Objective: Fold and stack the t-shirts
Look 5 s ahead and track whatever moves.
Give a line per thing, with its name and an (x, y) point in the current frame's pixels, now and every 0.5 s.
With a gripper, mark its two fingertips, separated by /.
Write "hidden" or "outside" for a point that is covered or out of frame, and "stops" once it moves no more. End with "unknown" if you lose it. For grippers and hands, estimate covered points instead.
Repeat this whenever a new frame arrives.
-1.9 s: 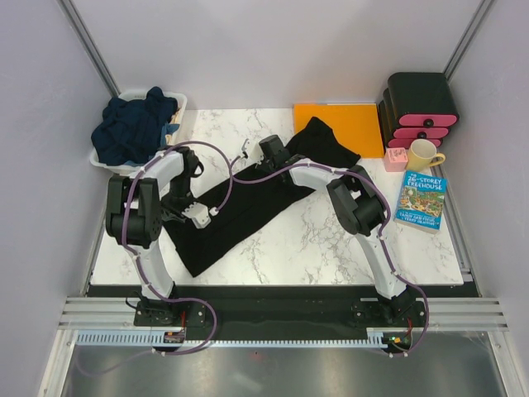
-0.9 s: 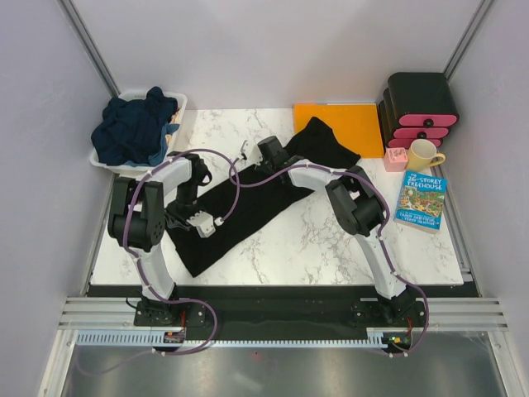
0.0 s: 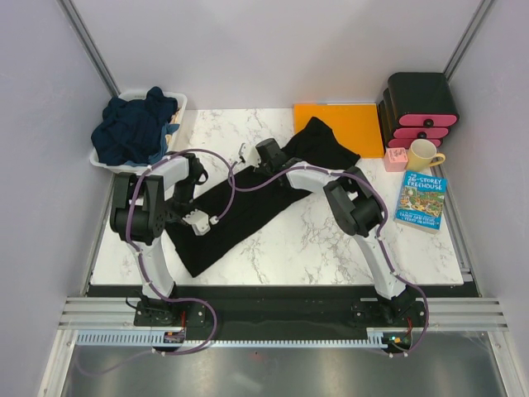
black t-shirt: (256, 197) (255, 197) (252, 198) (247, 201) (238, 197) (234, 191) stops
robot's left gripper: (168, 222)/(168, 222) (165, 224)/(162, 225) (159, 235)/(157, 237) (152, 241)/(149, 243) (150, 247)/(148, 249) (155, 246)/(152, 248) (162, 248)/(156, 252) (168, 234)/(160, 241) (163, 190)/(163, 190) (153, 186)/(153, 186) (147, 178)/(147, 178)
robot's right gripper: (276, 163)/(276, 163) (274, 163)/(274, 163) (273, 164)/(273, 164) (268, 166)/(268, 166) (258, 159)/(258, 159) (247, 147)/(247, 147) (251, 142)/(253, 134) (255, 124)/(259, 113) (284, 131)/(284, 131) (290, 141)/(290, 141) (281, 136)/(281, 136)

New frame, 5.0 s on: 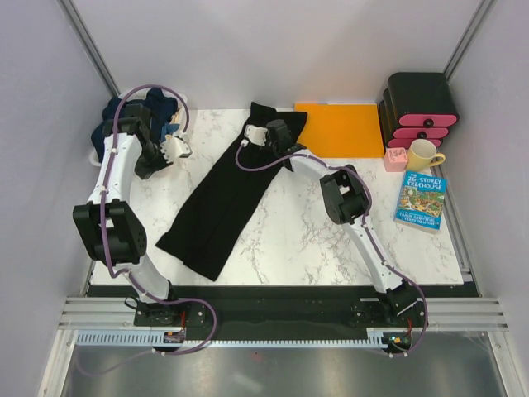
black t-shirt: (231, 191) (231, 189) (231, 189) (231, 189) (231, 189) (237, 190) (255, 193) (261, 195) stops
robot's left gripper: (148, 177)/(148, 177) (154, 182)/(154, 182) (157, 175)/(157, 175) (135, 168)/(135, 168) (122, 171)/(122, 171) (117, 168)/(117, 168) (117, 165)/(117, 165) (120, 164)/(120, 164) (120, 165)/(120, 165) (139, 175)/(139, 175) (142, 176)/(142, 176)
robot's right gripper: (280, 135)/(280, 135) (272, 129)/(272, 129) (284, 97)/(284, 97) (250, 200)/(250, 200) (217, 222)/(217, 222) (225, 228)/(225, 228) (260, 236)/(260, 236) (263, 238)/(259, 221) (269, 276)/(263, 260) (261, 287)/(255, 271) (263, 286)/(258, 272)

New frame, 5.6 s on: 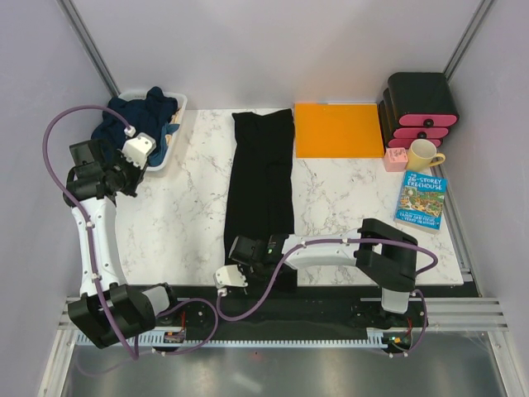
black t-shirt: (261, 199) (261, 194) (262, 173) (262, 164) stops
robot's left gripper: (142, 177)/(142, 177) (144, 179)/(144, 179) (147, 180)/(147, 180) (149, 181)/(149, 181) (149, 181)/(149, 181) (150, 182)/(150, 182) (151, 184)/(151, 184) (151, 184)/(151, 184) (153, 186)/(153, 186) (161, 186)/(161, 186) (194, 182)/(194, 182)
robot's right gripper: (259, 282)/(258, 281) (261, 266)/(261, 266) (253, 200)/(253, 200) (259, 165)/(259, 165) (253, 155)/(253, 155) (262, 150)/(260, 133) (259, 150)/(259, 150) (258, 186)/(258, 186) (254, 170)/(254, 170) (256, 140)/(256, 140) (272, 129)/(272, 129)

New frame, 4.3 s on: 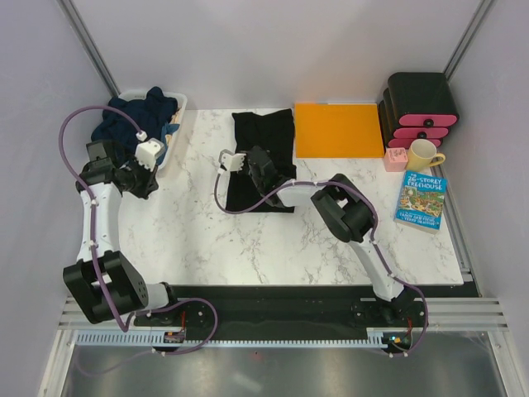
robot's left gripper: (157, 186)/(157, 186) (172, 183)/(172, 183) (240, 190)/(240, 190) (250, 173)/(250, 173) (248, 167)/(248, 167) (248, 162)/(248, 162) (251, 166)/(251, 166) (246, 167)/(246, 167) (239, 164)/(239, 164) (233, 159)/(233, 159) (219, 158)/(219, 158)
robot's right gripper: (255, 146)/(255, 146) (263, 127)/(263, 127) (291, 178)/(291, 178) (287, 182)/(287, 182) (291, 173)/(291, 173) (292, 167)/(292, 167) (296, 177)/(300, 167) (289, 174)/(292, 160) (298, 183)/(302, 168) (272, 206)/(272, 188) (266, 215)/(265, 196)

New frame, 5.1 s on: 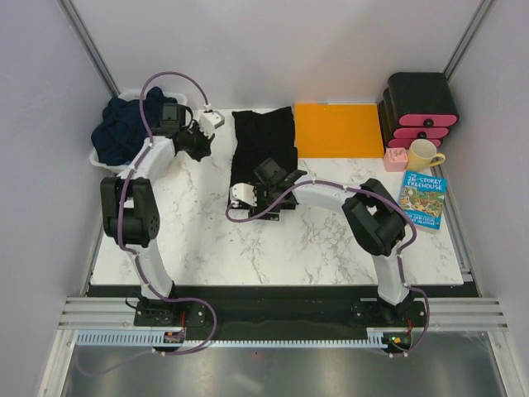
black t-shirt: (264, 160) (264, 160) (266, 166) (269, 191) (269, 216) (271, 209) (270, 206) stops
robot's left gripper: (211, 153)/(211, 153) (196, 152)/(196, 152) (187, 158)/(187, 158) (181, 156)/(181, 156) (180, 159)/(180, 159) (181, 163)/(181, 163) (181, 164)/(181, 164) (183, 166)/(183, 166) (183, 163)/(183, 163) (212, 184)/(212, 184) (226, 177)/(231, 192)
robot's right gripper: (265, 218)/(263, 199) (262, 207)/(261, 192) (265, 205)/(265, 205) (272, 234)/(272, 234) (276, 244)/(276, 244) (265, 206)/(265, 206) (265, 184)/(265, 184) (258, 179)/(258, 178) (261, 184)/(258, 167) (276, 159)/(281, 142) (281, 186)/(285, 177)

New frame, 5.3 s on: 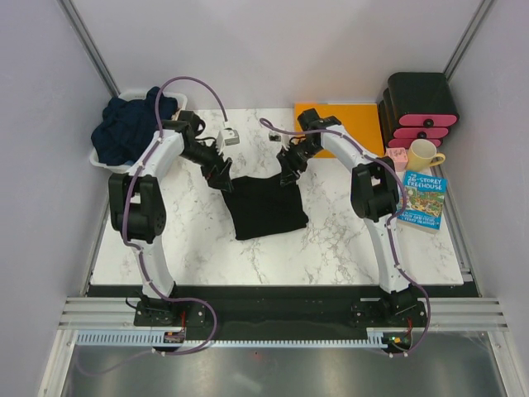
black t-shirt: (267, 207) (269, 203) (271, 199) (272, 196) (274, 197) (277, 196) (278, 195) stops
robot's left gripper: (228, 174)/(233, 190) (230, 175)/(236, 191) (229, 176)/(235, 192) (230, 177)/(236, 193) (231, 178)/(236, 193) (232, 173)/(237, 188) (229, 172)/(234, 189) (241, 160)/(243, 187) (259, 178)/(258, 198) (264, 184)/(261, 200) (257, 172)/(256, 189)
robot's right gripper: (281, 184)/(284, 177) (281, 185)/(283, 178) (281, 178)/(281, 178) (290, 165)/(290, 165) (295, 168)/(295, 168) (298, 172)/(298, 172) (299, 176)/(305, 166) (312, 155)/(322, 140) (330, 157)/(341, 142) stops

